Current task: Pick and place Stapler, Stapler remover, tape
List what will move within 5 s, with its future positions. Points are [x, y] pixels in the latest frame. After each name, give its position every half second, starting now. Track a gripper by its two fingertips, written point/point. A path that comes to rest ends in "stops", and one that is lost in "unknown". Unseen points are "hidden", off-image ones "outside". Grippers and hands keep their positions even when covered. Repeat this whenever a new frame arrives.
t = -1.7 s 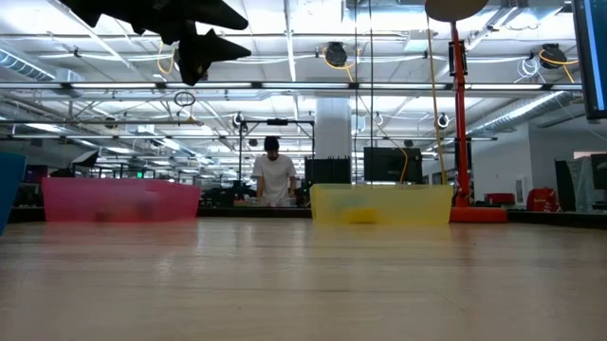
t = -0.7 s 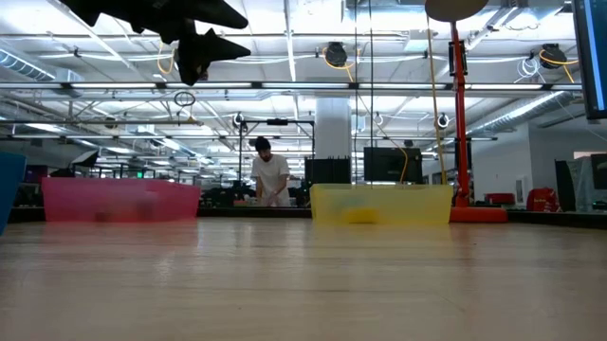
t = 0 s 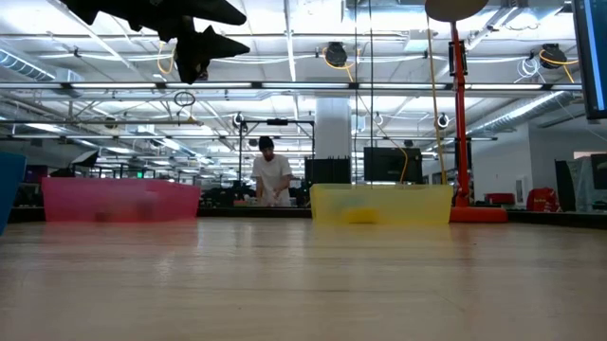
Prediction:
orange tape roll: hidden hidden hidden [575, 183] [459, 129] [379, 129] [380, 179] [383, 198] [395, 211] stops
robot's left gripper: [248, 49]/[246, 22] [249, 52]/[248, 26] [249, 52]/[248, 26] [249, 55]/[250, 29] [250, 57]/[253, 33] [250, 60]/[254, 39] [250, 66]/[256, 46] [250, 71]/[257, 53] stops
robot's right gripper: outside outside outside outside [419, 125]/[420, 125] [383, 124]/[386, 124] [389, 185]/[393, 185] [389, 197]/[396, 195] [386, 182]/[398, 181] [414, 122]/[420, 131] outside

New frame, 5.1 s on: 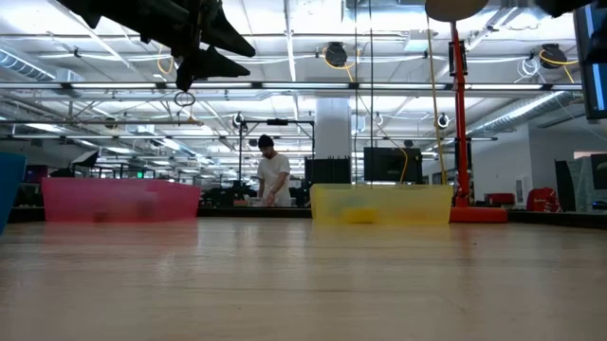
robot's left gripper: [250, 72]/[257, 54] [250, 72]/[256, 54] [250, 72]/[256, 54] [250, 72]/[256, 54] [250, 72]/[256, 54] [250, 72]/[256, 54] [250, 69]/[256, 50] [249, 63]/[254, 41] stops

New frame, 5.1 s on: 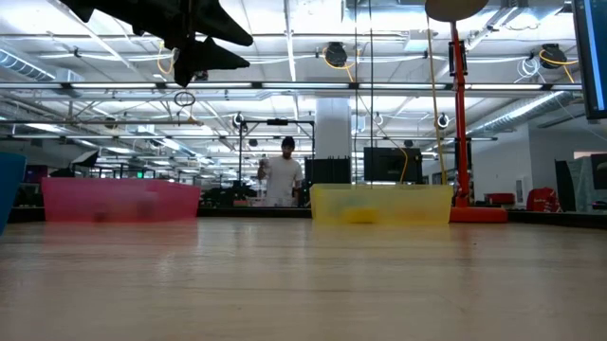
red tape roll: hidden hidden hidden hidden hidden hidden hidden [385, 178] [389, 197] [392, 209] [394, 210]
robot's left gripper: [249, 63]/[254, 43] [249, 65]/[253, 44] [248, 67]/[252, 46] [247, 69]/[253, 50] [247, 69]/[253, 50] [247, 68]/[253, 50] [246, 71]/[253, 55] [246, 72]/[253, 55] [246, 73]/[253, 57] [246, 75]/[254, 59] [216, 44]/[217, 25]
robot's right gripper: outside outside outside outside outside [390, 115]/[392, 116] [392, 157]/[394, 157] [395, 187]/[398, 186] [395, 190]/[398, 189] [390, 184]/[399, 183] [384, 103]/[389, 112]

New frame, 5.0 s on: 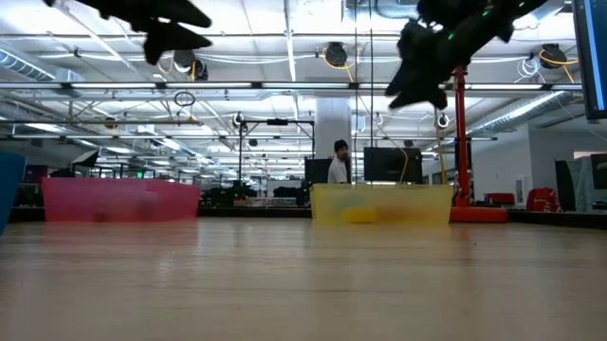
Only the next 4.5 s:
robot's left gripper: [216, 44]/[217, 25] [195, 28]/[192, 8] [171, 29]/[163, 8] [153, 43]/[144, 23] [154, 53]/[144, 35] [149, 57]/[137, 39] [145, 76]/[135, 55] stops
robot's right gripper: [384, 103]/[389, 112] [419, 42]/[418, 55] [456, 53]/[453, 67] [478, 60]/[475, 75] [464, 96]/[463, 109] [457, 104]/[456, 117] stops

